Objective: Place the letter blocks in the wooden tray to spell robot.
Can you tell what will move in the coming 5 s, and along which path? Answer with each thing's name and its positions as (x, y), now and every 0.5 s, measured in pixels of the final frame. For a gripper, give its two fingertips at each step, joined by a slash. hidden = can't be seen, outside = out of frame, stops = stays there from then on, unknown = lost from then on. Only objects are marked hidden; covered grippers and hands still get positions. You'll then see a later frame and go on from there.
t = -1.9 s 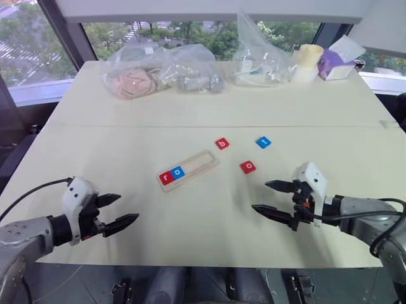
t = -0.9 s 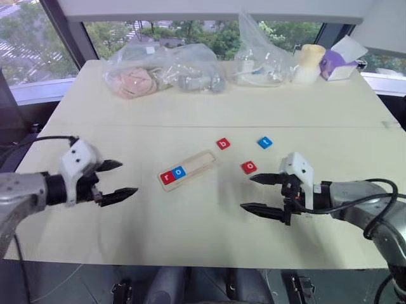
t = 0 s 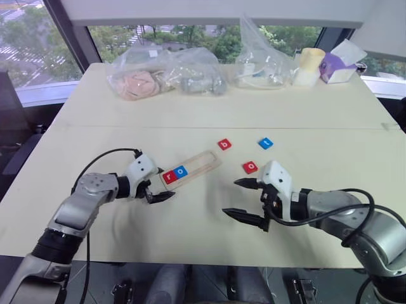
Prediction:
wooden tray: (191, 170) (194, 170) (207, 188) (213, 195) (209, 194) stops
red letter r block: (169, 177) (173, 177) (185, 187) (190, 192) (185, 189) stops
blue letter o block: (181, 172) (184, 172) (198, 186) (203, 192) (198, 191) stops
red letter b block: (225, 144) (227, 144) (226, 144) (226, 144) (220, 144) (216, 143) (225, 136) (264, 175) (270, 186) stops
red letter o block: (250, 167) (252, 168) (251, 168) (252, 168) (245, 166) (242, 165) stops
blue letter t block: (266, 143) (268, 144) (267, 144) (268, 144) (261, 142) (257, 141) (261, 141) (255, 140) stops
left gripper: (164, 170)/(176, 193) (169, 170)/(179, 190) (185, 178)/(186, 202) (192, 181)/(189, 208) (175, 173)/(176, 198) (150, 156)/(164, 176) (156, 155)/(171, 176) (188, 163)/(199, 190) (187, 165)/(195, 192) (179, 175)/(181, 207) (166, 183)/(169, 215)
right gripper: (233, 182)/(221, 210) (234, 181)/(222, 208) (253, 174)/(236, 193) (261, 169)/(241, 186) (252, 146)/(232, 160) (214, 135)/(202, 149) (226, 127)/(217, 137) (268, 170)/(257, 174) (273, 180)/(253, 180) (276, 180)/(264, 199) (269, 175)/(262, 195)

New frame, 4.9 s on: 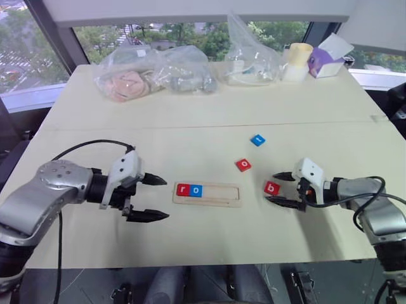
red letter b block: (271, 188) (256, 178) (227, 186) (205, 191) stops
red letter o block: (243, 165) (239, 164) (240, 164) (242, 165) (243, 165) (241, 164) (247, 159) (262, 177) (271, 192) stops
left gripper: (167, 184)/(169, 215) (162, 182)/(166, 213) (161, 184)/(165, 215) (160, 185)/(166, 216) (164, 174)/(171, 204) (171, 160)/(181, 188) (176, 154)/(187, 181) (187, 161)/(195, 189) (190, 169)/(195, 198) (188, 180)/(191, 212) (183, 181)/(187, 213)
right gripper: (272, 175)/(265, 198) (258, 171)/(253, 184) (229, 178)/(225, 192) (206, 183)/(204, 199) (225, 152)/(214, 172) (237, 148)/(222, 163) (246, 150)/(236, 160) (264, 171)/(254, 175) (288, 168)/(268, 170) (284, 176)/(270, 194) (275, 185)/(268, 199)

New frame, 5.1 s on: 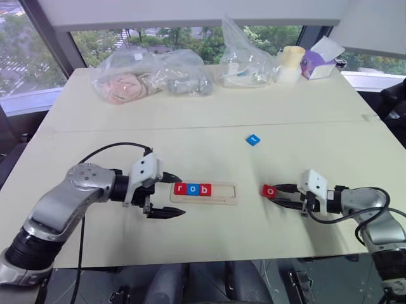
red letter o block: (269, 191) (230, 184) (219, 191) (221, 191) (221, 191) (221, 191) (218, 190) (214, 190) stops
blue letter t block: (253, 140) (255, 140) (256, 139) (256, 139) (256, 139) (256, 139) (256, 139) (251, 139) (250, 137) (264, 159) (267, 172)
left gripper: (182, 181)/(186, 212) (174, 176)/(179, 206) (174, 175)/(180, 204) (177, 174)/(183, 204) (177, 172)/(184, 202) (178, 171)/(184, 200) (179, 171)/(186, 199) (169, 142)/(179, 170) (168, 136)/(180, 162) (189, 153)/(198, 182) (193, 160)/(200, 189)
right gripper: (273, 186)/(268, 198) (233, 177)/(231, 192) (222, 183)/(221, 200) (222, 178)/(221, 200) (228, 172)/(224, 196) (233, 165)/(227, 191) (231, 160)/(226, 187) (254, 136)/(240, 150) (254, 129)/(244, 139) (265, 154)/(255, 161) (274, 162)/(265, 175)

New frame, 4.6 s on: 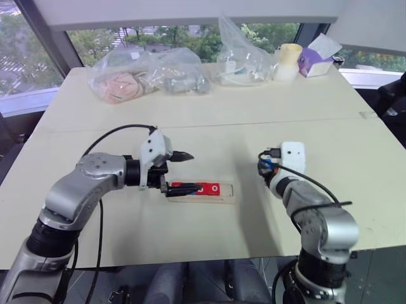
blue letter t block: (267, 165) (267, 173) (268, 182) (268, 189) (263, 184) (258, 183) (236, 181) (231, 190) stops
left gripper: (194, 158)/(202, 187) (192, 160)/(199, 189) (190, 163)/(196, 192) (189, 165)/(193, 194) (190, 164)/(194, 194) (187, 165)/(192, 194) (180, 166)/(186, 194) (178, 168)/(185, 196) (179, 168)/(187, 196) (177, 167)/(185, 195) (165, 165)/(175, 190)
right gripper: (268, 160)/(258, 167) (276, 163)/(267, 177) (284, 166)/(275, 187) (285, 168)/(278, 194) (263, 164)/(259, 191) (260, 174)/(256, 193) (238, 174)/(236, 188) (232, 181)/(230, 198) (232, 172)/(229, 200) (243, 163)/(236, 190) (242, 160)/(235, 186)

